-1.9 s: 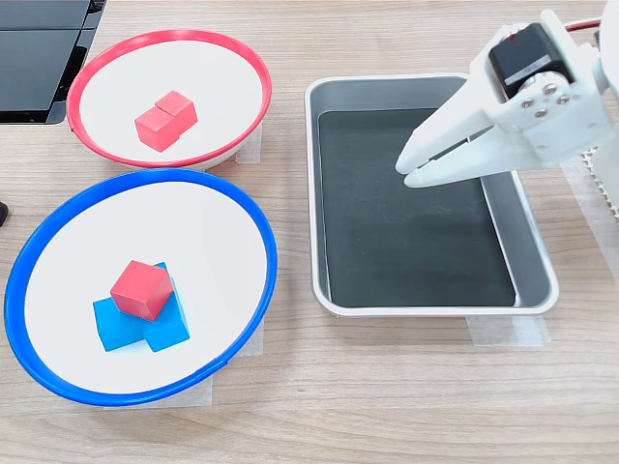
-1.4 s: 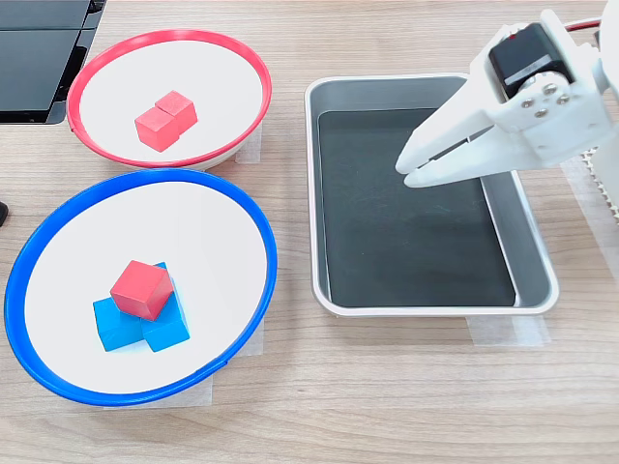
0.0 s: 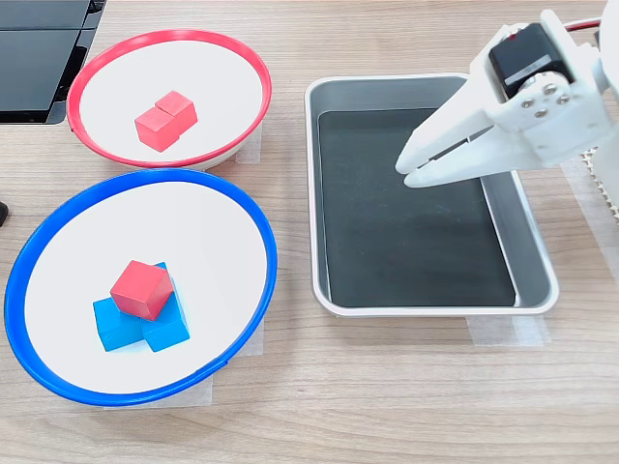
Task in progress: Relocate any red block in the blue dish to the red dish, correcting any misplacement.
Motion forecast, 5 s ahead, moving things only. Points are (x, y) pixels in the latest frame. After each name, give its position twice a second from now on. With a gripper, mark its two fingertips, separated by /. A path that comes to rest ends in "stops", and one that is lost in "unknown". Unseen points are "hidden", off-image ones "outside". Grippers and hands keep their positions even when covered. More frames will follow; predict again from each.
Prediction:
red block: (141, 290) (141, 290) (141, 290) (141, 290) (141, 290) (141, 290) (141, 290) (144, 287) (144, 278) (126, 219) (103, 148)
white robot gripper: (399, 169)/(407, 183) (399, 169)/(407, 183) (387, 127)/(394, 140) (272, 82)/(274, 90) (232, 147)/(219, 175) (192, 211)/(165, 261) (153, 276)/(110, 346) (153, 271)/(120, 319) (152, 264)/(124, 303) (133, 205)/(100, 238) (110, 133)/(70, 161)

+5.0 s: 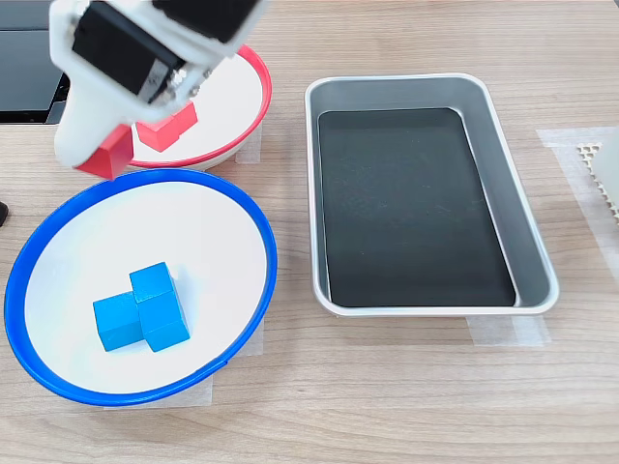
red block: (103, 148) (145, 125) (180, 110) (185, 121) (190, 132) stops
white robot gripper: (110, 133)/(70, 161) (149, 111)/(117, 135) (181, 95)/(156, 116) (184, 104)/(161, 127) (188, 114)/(165, 138) (180, 105)/(158, 129) (164, 82)/(141, 107) (284, 43)/(298, 54) (323, 85)/(334, 98) (361, 127)/(370, 141) (392, 162)/(400, 176)

